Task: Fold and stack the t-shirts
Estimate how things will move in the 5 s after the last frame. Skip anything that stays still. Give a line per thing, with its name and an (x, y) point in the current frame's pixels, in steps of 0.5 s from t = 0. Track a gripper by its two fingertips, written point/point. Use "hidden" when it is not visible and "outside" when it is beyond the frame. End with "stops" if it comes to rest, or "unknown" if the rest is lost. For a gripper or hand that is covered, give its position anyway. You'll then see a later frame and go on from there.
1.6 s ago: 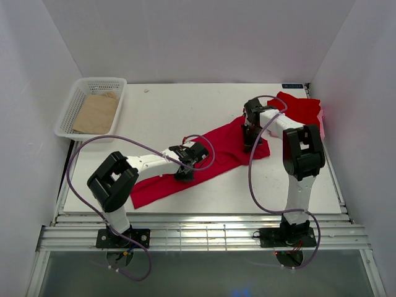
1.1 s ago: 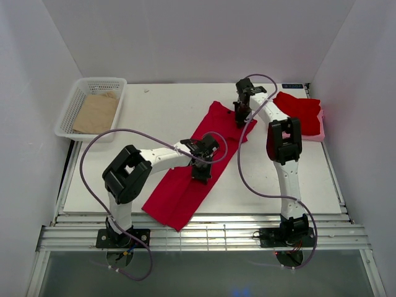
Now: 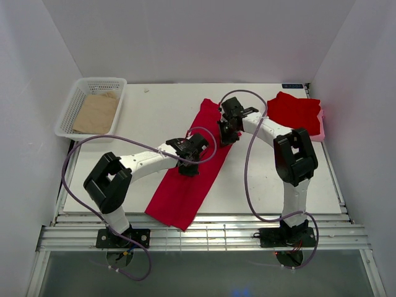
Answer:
crimson t-shirt: (193, 165) (194, 162) (200, 155) (202, 150) (202, 150) (202, 150) (202, 150) (202, 150) (202, 150) (202, 147) (202, 140)
robot's left gripper: (192, 175)/(192, 175) (193, 181)/(193, 181) (206, 172)/(206, 172) (207, 156)/(207, 156) (185, 162)/(199, 161) (176, 191)/(191, 190) (175, 201)/(189, 200) (176, 206)/(189, 205) (182, 210)/(185, 210) (185, 207)/(185, 207) (186, 180)/(186, 180)
robot's right gripper: (221, 146)/(221, 146) (222, 143)/(222, 143) (217, 128)/(217, 128) (219, 126)/(222, 125) (221, 166)/(230, 163) (224, 198)/(234, 195) (221, 206)/(230, 204) (219, 205)/(227, 203) (221, 204)/(221, 204) (222, 206)/(222, 206) (219, 182)/(219, 181)

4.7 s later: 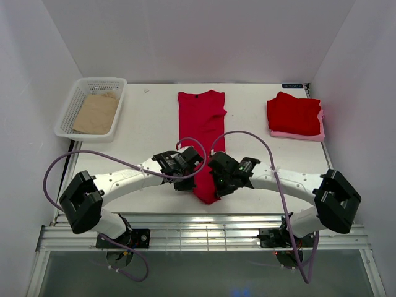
crimson t-shirt: (202, 145) (202, 138) (202, 131) (202, 128) (203, 128) (203, 127) (203, 127) (203, 130) (202, 139) (200, 146) (200, 150)
robot's left gripper: (191, 190)/(191, 190) (188, 169)/(188, 169) (188, 142)/(188, 142) (188, 133)/(188, 133) (185, 132)/(186, 132) (181, 127)/(183, 127) (201, 146)/(201, 146) (202, 155)/(202, 155) (204, 165)/(204, 165) (204, 177)/(204, 177) (193, 167)/(202, 166)
robot's right gripper: (217, 194)/(217, 194) (220, 169)/(220, 169) (220, 145)/(220, 145) (220, 133)/(221, 133) (219, 132)/(219, 132) (221, 127)/(224, 127) (212, 135)/(212, 135) (205, 144)/(205, 144) (203, 152)/(203, 152) (203, 136)/(203, 136) (216, 136)/(223, 135)

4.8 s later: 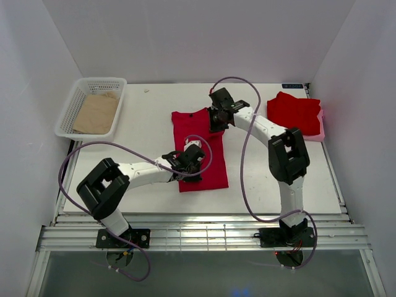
crimson t-shirt: (200, 150) (200, 150) (200, 150) (200, 150) (200, 150) (202, 158) (205, 168) (206, 167) (207, 163) (206, 160) (206, 158)
robot's left gripper: (199, 179)/(199, 179) (177, 179)/(194, 178) (171, 194)/(187, 193) (175, 191)/(190, 189) (183, 189)/(185, 188) (186, 192)/(186, 192) (186, 209)/(186, 209) (188, 184)/(188, 184) (183, 175)/(183, 175) (183, 158)/(183, 158) (184, 148)/(184, 148)
robot's right gripper: (210, 132)/(211, 132) (223, 172)/(232, 170) (224, 184)/(233, 182) (221, 186)/(229, 184) (222, 185)/(225, 185) (225, 191)/(225, 191) (231, 206)/(231, 206) (226, 179)/(226, 179) (229, 165)/(230, 165) (230, 152)/(231, 152) (230, 141)/(230, 141)

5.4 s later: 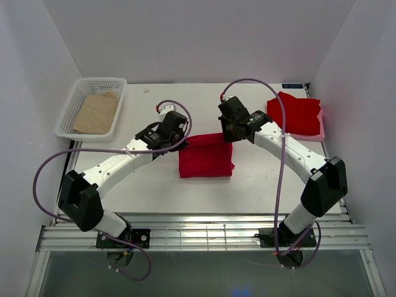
crimson t-shirt: (206, 156) (206, 153) (206, 152) (206, 152) (206, 152) (206, 152) (205, 152) (207, 150) (222, 136) (250, 123) (279, 114)
robot's left gripper: (184, 143)/(184, 143) (185, 137)/(185, 137) (173, 131)/(192, 126) (179, 149)/(197, 144) (182, 156)/(199, 152) (181, 159)/(197, 155) (182, 160)/(199, 156) (183, 159)/(199, 156) (182, 144)/(200, 139) (174, 157)/(192, 152) (169, 165)/(187, 159)
robot's right gripper: (229, 137)/(229, 137) (226, 133)/(226, 133) (222, 124)/(231, 122) (222, 155)/(240, 153) (223, 159)/(240, 160) (218, 155)/(234, 157) (206, 152)/(222, 152) (212, 155)/(212, 155) (227, 137)/(229, 136) (254, 116)/(256, 116) (281, 105)/(282, 105)

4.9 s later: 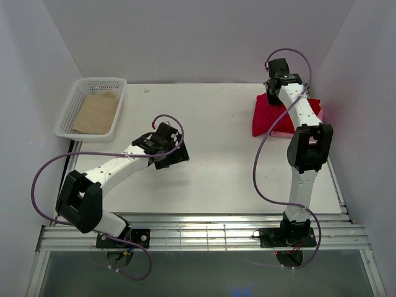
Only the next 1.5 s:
crimson t-shirt: (275, 115) (294, 112) stops
robot's left gripper: (169, 165)/(187, 159) (169, 167)/(186, 161) (168, 168)/(186, 161) (167, 157)/(185, 151)
robot's right gripper: (277, 105)/(278, 104) (305, 107)/(307, 107) (302, 108)/(314, 109) (306, 98)/(328, 100)

